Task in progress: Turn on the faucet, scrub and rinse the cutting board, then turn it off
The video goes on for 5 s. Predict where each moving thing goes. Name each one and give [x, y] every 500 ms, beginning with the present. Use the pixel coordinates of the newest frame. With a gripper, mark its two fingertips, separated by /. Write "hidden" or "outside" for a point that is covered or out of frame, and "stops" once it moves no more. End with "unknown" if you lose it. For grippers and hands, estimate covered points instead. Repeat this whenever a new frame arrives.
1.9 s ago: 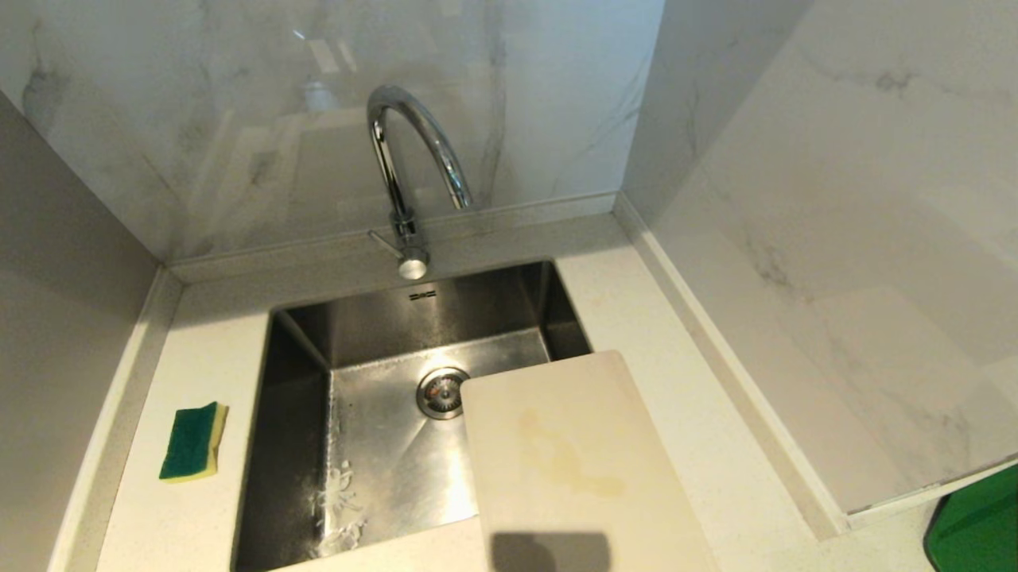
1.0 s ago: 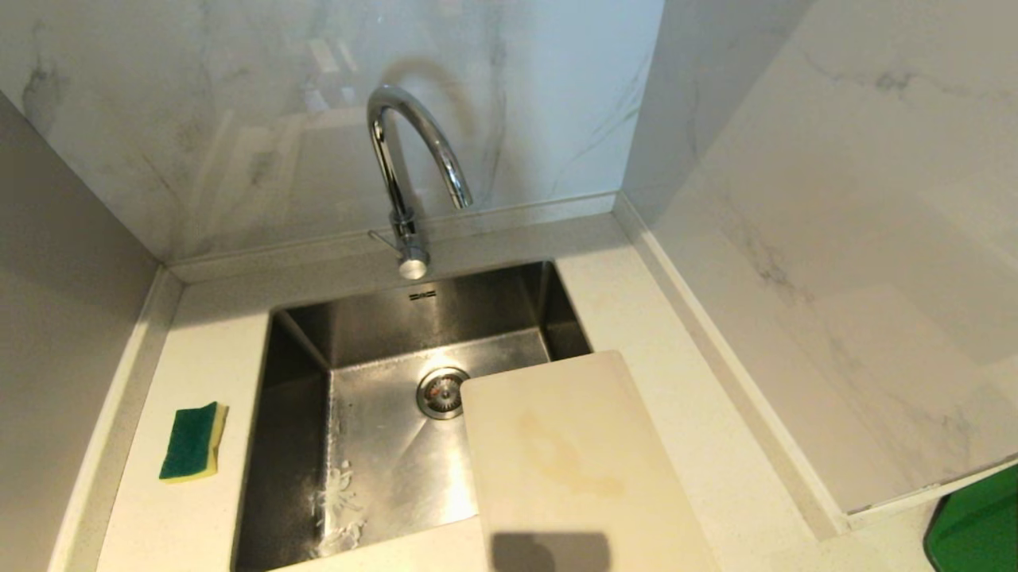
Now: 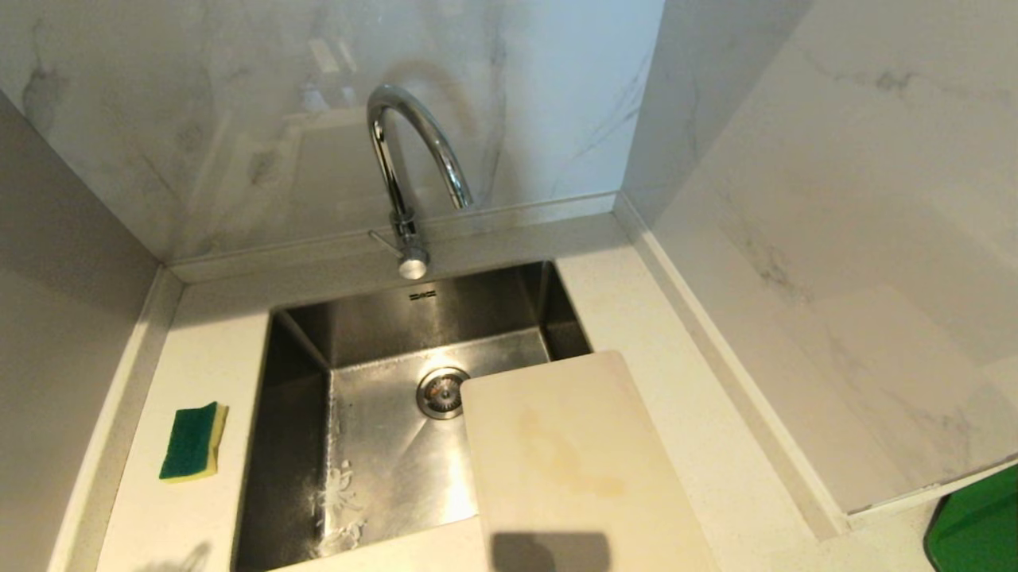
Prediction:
robot's left gripper: outside [54, 341]/[55, 341] [232, 247]/[233, 247] [294, 236]/[295, 236] [320, 215]/[321, 215] [340, 204]/[341, 204] [362, 208]/[363, 208] [370, 220]/[371, 219] [374, 225]/[375, 224] [376, 233]/[376, 233] [372, 234]/[373, 233]

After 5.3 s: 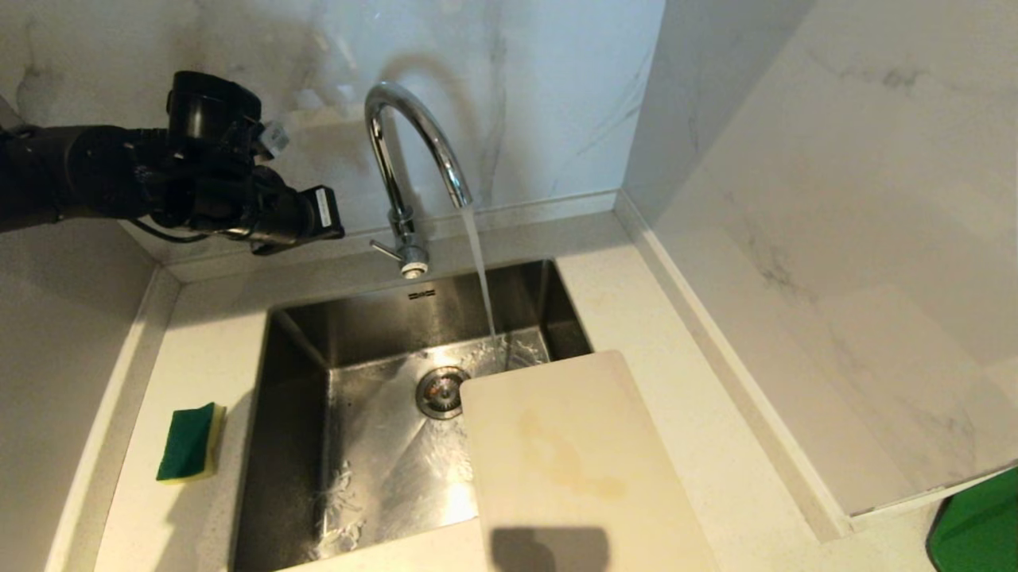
green and yellow sponge: [193, 442] [193, 442] [193, 442] [193, 442] [193, 442] [193, 442] [193, 442] [194, 441] [192, 432] [171, 406] [67, 415]
robot's left gripper: [343, 235]/[345, 235] [249, 315]/[250, 315] [153, 417]/[155, 417] [118, 453]/[159, 453] [117, 471]/[191, 461] [141, 477]/[221, 458] [148, 476]/[231, 456] [173, 475]/[216, 465] [194, 465]/[196, 465] [174, 434]/[177, 434] [97, 431]/[100, 431]

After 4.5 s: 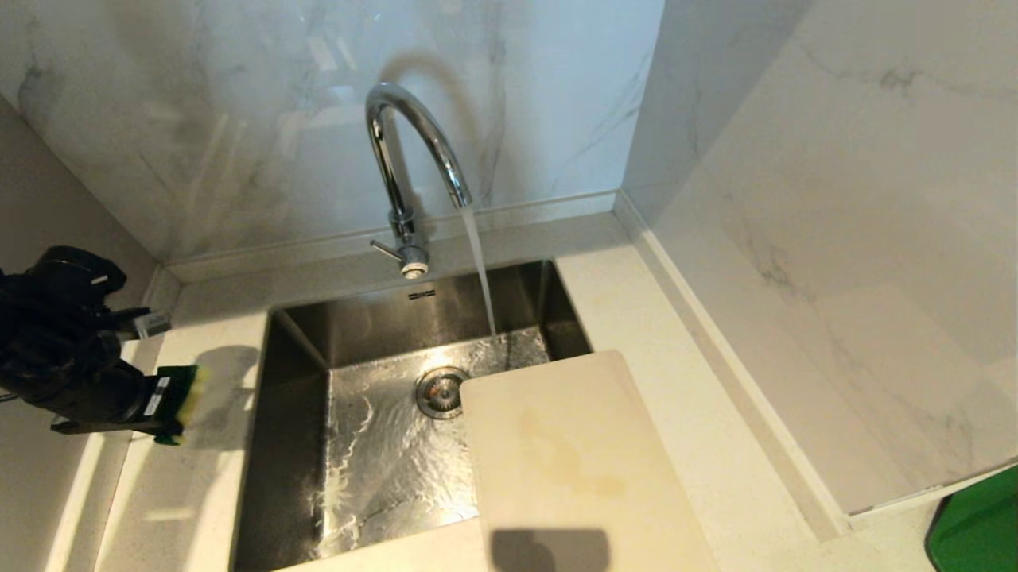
green and yellow sponge: [178, 405] [74, 414] [11, 419] hidden hidden hidden hidden hidden hidden hidden hidden
robot's left gripper: [177, 436]/[180, 435] [105, 429]/[108, 429] outside outside outside outside outside stops

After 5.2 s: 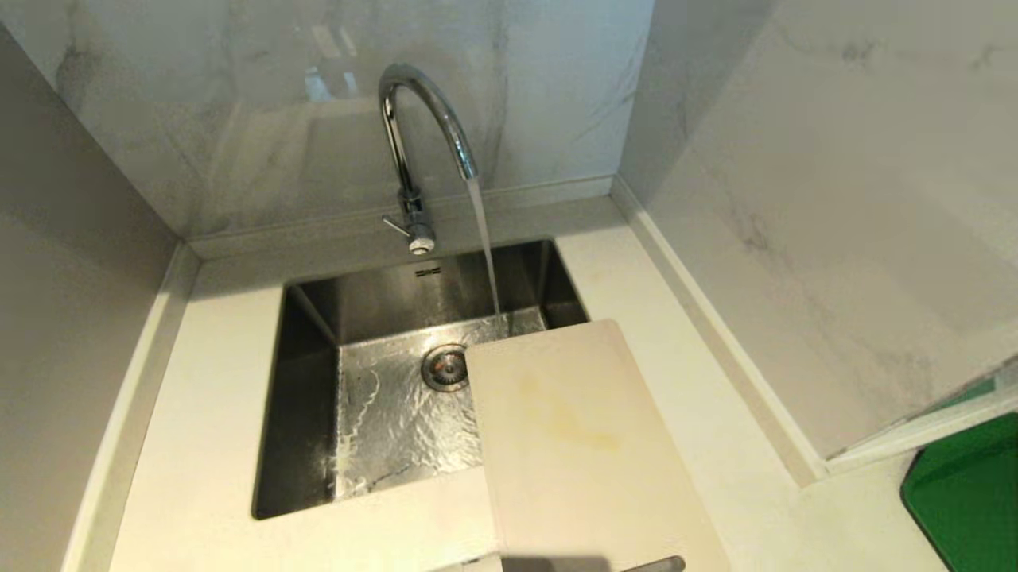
chrome faucet handle: [406, 234] [418, 201] stops
beige cutting board: [584, 464] [581, 406] stops
robot's right gripper: outside outside outside outside outside outside [828, 378]/[830, 381] [744, 475]/[747, 478] [667, 474]/[701, 519] [639, 475]/[692, 539] [627, 484]/[688, 557]

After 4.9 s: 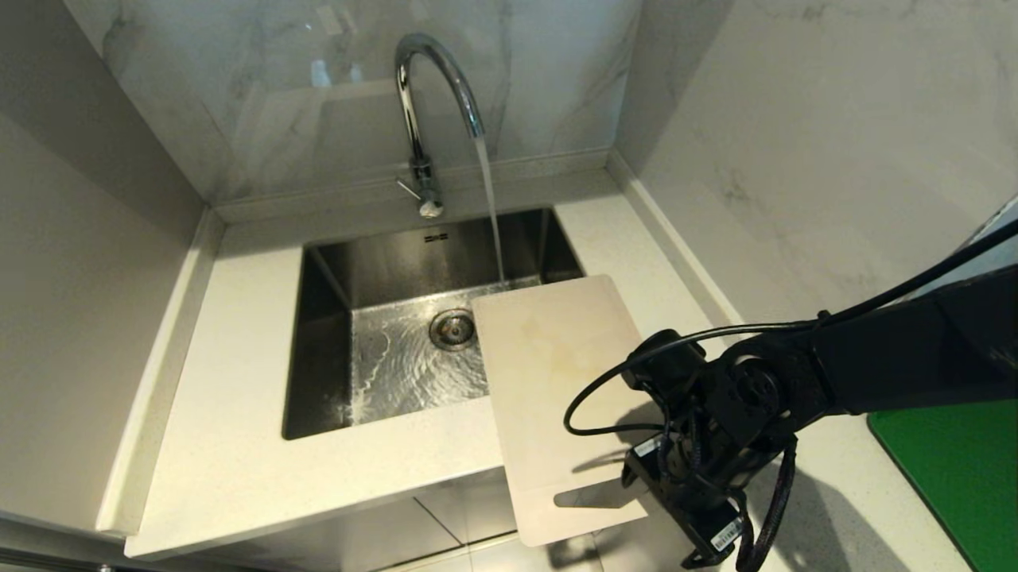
beige cutting board: [581, 402] [581, 402] [581, 402] [581, 402] [581, 402] [582, 405] [585, 412] [575, 419] [590, 438] [654, 458] [722, 452]
robot's right gripper: [628, 482]/[688, 553] [617, 496]/outside [614, 501]/outside [611, 505]/outside [611, 504]/outside [611, 501]/[670, 569] [628, 522]/[652, 549] [634, 520]/[645, 534] [669, 487]/[683, 503] [752, 482]/[770, 497] [826, 453]/[840, 460]

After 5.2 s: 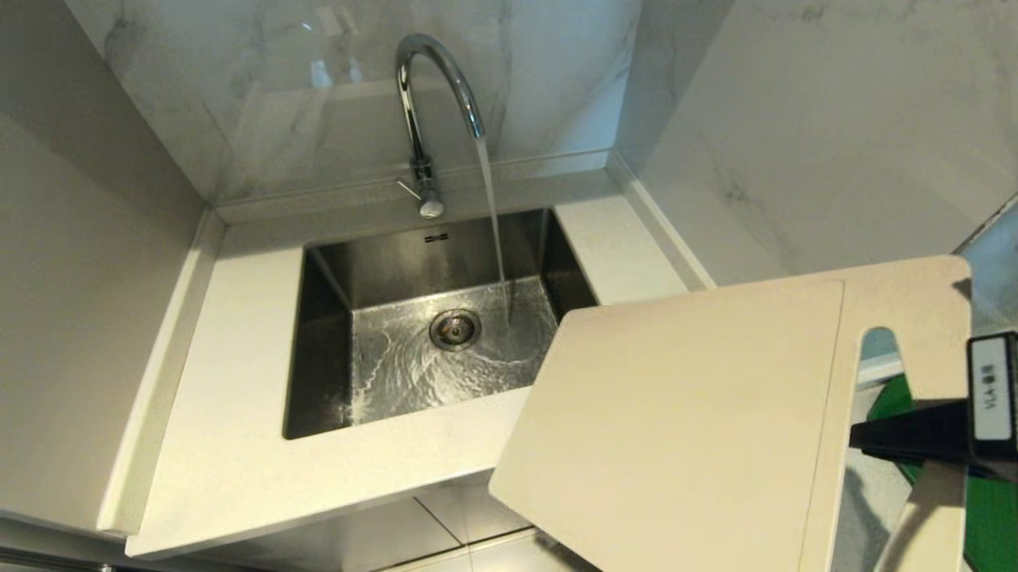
chrome faucet handle: [418, 199] [418, 199] [418, 199] [418, 199] [418, 199] [415, 210] [404, 246] [399, 257] stops
beige cutting board: [748, 440] [750, 385] [752, 368] [755, 383] [765, 402] [776, 430] [782, 431] [786, 435] [733, 402] [614, 344] [568, 334]
robot's right gripper: [849, 422]/[862, 428] [873, 307]/[884, 316] [860, 345]/[871, 353] [862, 347]/[873, 354] [871, 361]/[882, 367] [895, 392]/[906, 398] [905, 393]/[915, 399] [906, 398]/[916, 403] [837, 358]/[847, 363] [682, 306]/[691, 310] [600, 290]/[607, 294]

